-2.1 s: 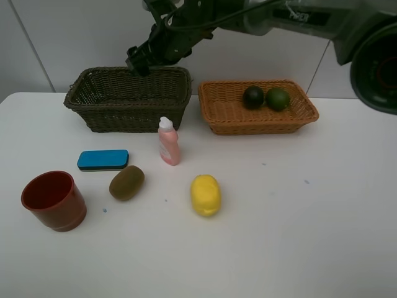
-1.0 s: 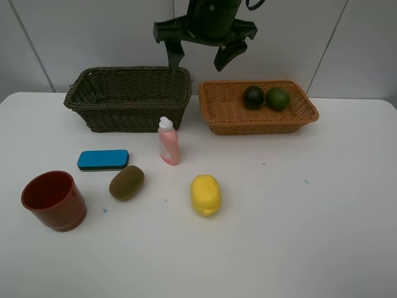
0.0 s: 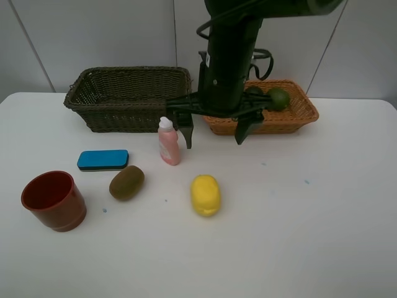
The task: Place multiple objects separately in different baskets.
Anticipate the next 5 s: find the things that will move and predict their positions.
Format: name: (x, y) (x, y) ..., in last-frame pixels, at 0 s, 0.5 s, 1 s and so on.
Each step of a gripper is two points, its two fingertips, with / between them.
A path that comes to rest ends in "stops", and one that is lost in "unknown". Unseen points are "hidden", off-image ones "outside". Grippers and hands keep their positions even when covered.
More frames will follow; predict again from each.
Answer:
yellow lemon: (205, 195) (205, 195) (205, 195) (205, 195) (205, 195) (205, 195) (205, 195) (205, 195) (205, 195) (206, 191) (222, 147)
right gripper: (189, 148)/(239, 144) (182, 177)/(231, 173) (180, 188)/(227, 183) (181, 193)/(226, 188) (181, 198)/(226, 193) (182, 203)/(226, 197) (183, 205)/(226, 199) (185, 206)/(224, 200) (187, 205)/(221, 200) (189, 200)/(221, 195) (203, 156)/(238, 150)

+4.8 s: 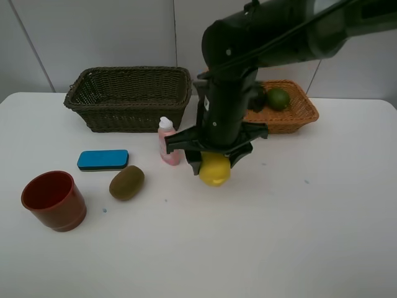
yellow lemon: (215, 165) (236, 108) (269, 87) (287, 93) (282, 101) (280, 102) (278, 105) (273, 109) stops
right gripper: (196, 174)/(231, 168) (218, 115)/(254, 112) (252, 91)/(285, 88) (272, 94)/(302, 94) (268, 102)/(295, 102) (267, 102)/(293, 102) (264, 103)/(294, 103) (258, 104)/(295, 105) (256, 104)/(294, 105) (242, 106)/(279, 104) (212, 110)/(249, 101)

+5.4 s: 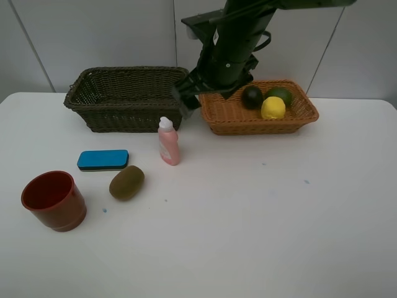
pink bottle with white cap: (169, 142) (169, 142) (169, 142) (169, 142) (169, 142) (169, 142) (170, 141) (172, 140) (172, 137) (170, 107) (161, 65)
right gripper: (189, 114)/(226, 99) (159, 131)/(196, 109) (157, 145)/(191, 121) (153, 152)/(186, 127) (157, 151)/(187, 127) (163, 152)/(187, 132) (165, 156)/(184, 138) (169, 152)/(181, 142) (169, 150)/(181, 139) (168, 121)/(180, 111) (159, 81)/(171, 74)

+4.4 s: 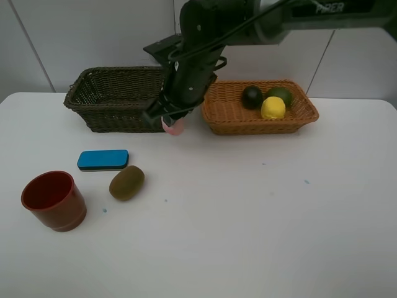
pink bottle with white cap: (171, 112) (162, 70) (155, 42) (156, 58) (158, 73) (156, 87) (141, 95) (126, 103) (123, 105) stops
right gripper: (169, 125)/(181, 115) (160, 86)/(172, 79) (153, 59)/(166, 54) (154, 73)/(167, 69) (155, 88)/(168, 83) (156, 100)/(169, 95) (154, 102)/(173, 94) (153, 105)/(177, 94) (154, 103)/(178, 92) (155, 95)/(180, 82) (158, 58)/(185, 45)

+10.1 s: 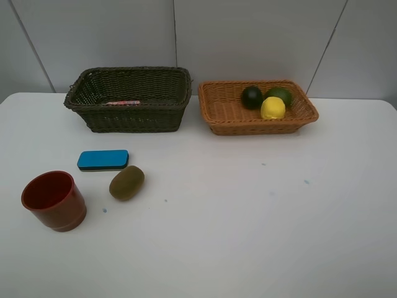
left gripper: outside outside outside outside outside outside outside outside (27, 166)/(0, 165) (39, 177)/(5, 175) (54, 190)/(11, 188)

